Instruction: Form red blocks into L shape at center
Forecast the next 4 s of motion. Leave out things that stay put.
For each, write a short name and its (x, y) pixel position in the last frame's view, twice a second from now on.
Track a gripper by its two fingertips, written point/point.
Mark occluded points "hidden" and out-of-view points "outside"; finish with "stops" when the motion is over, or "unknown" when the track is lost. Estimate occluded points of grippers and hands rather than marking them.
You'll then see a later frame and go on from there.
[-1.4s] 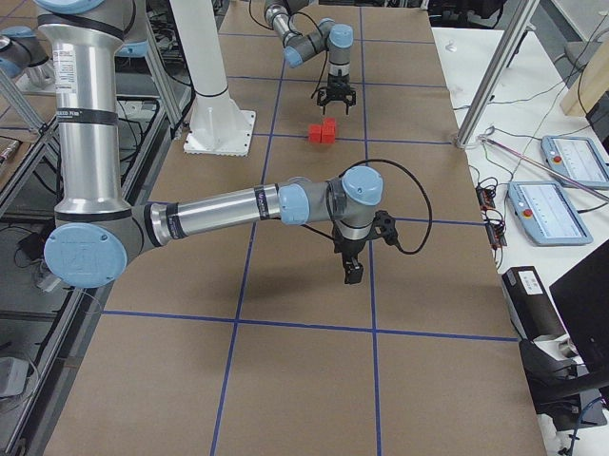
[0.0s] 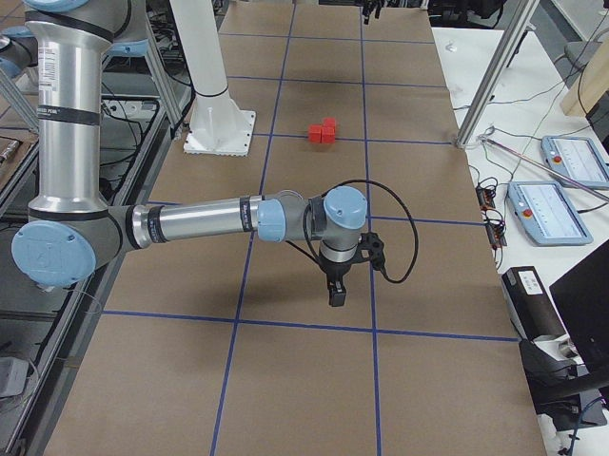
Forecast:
robot's left gripper: (375, 19)/(365, 24) outside outside stops
robot's right gripper: (327, 272)/(333, 303) (325, 274)/(330, 306) (323, 276)/(328, 307) (322, 278)/(327, 309) (315, 290)/(317, 323) (313, 294)/(313, 329) stops

